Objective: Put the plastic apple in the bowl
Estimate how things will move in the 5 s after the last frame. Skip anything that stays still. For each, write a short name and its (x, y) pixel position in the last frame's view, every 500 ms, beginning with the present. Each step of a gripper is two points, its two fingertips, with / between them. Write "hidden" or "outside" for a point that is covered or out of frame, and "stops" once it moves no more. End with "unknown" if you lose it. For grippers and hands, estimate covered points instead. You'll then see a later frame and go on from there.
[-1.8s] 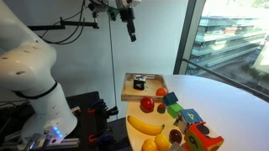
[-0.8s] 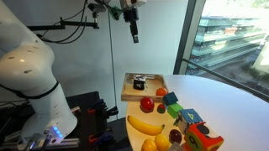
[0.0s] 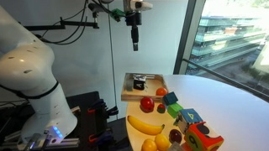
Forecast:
gripper: (136, 50)/(135, 48) (136, 62)/(135, 57) (138, 74)/(136, 67) (139, 80)/(137, 71) (143, 81)/(139, 72) (144, 81)/(140, 72) (143, 83)/(139, 74) (143, 90)/(140, 81) (146, 98)/(142, 88) (149, 103)/(145, 92) (150, 104)/(146, 93)

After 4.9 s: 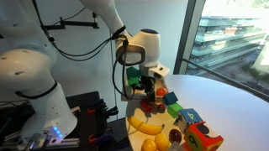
red plastic apple: (147, 104) (147, 104) (147, 104) (148, 104) (150, 102) (155, 96) (161, 97) (167, 98) (173, 101) (179, 111) (183, 125)
gripper: (150, 104)/(146, 93) (150, 105)/(146, 93) (150, 107)/(146, 96) (149, 108)/(146, 98) (152, 106)/(148, 97) (156, 99)/(152, 90) (162, 96)/(159, 87) (169, 100)/(167, 90) (173, 105)/(172, 94) (179, 115)/(178, 102) (182, 131)/(184, 115)

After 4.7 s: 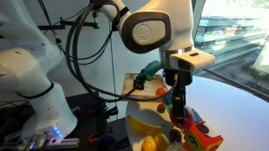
red plastic apple: (182, 117) (185, 133) hidden hidden hidden hidden hidden hidden hidden hidden hidden
gripper: (181, 122)/(181, 108) (183, 140)/(186, 121) outside/(190, 135) outside/(198, 148) outside outside outside outside outside outside outside/(205, 135)

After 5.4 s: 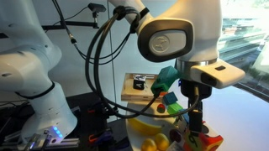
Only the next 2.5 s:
gripper: (195, 135)/(194, 114) (181, 114)/(179, 97) (167, 99)/(164, 85) (155, 88)/(151, 75) (148, 76)/(143, 65) (149, 65)/(143, 55)

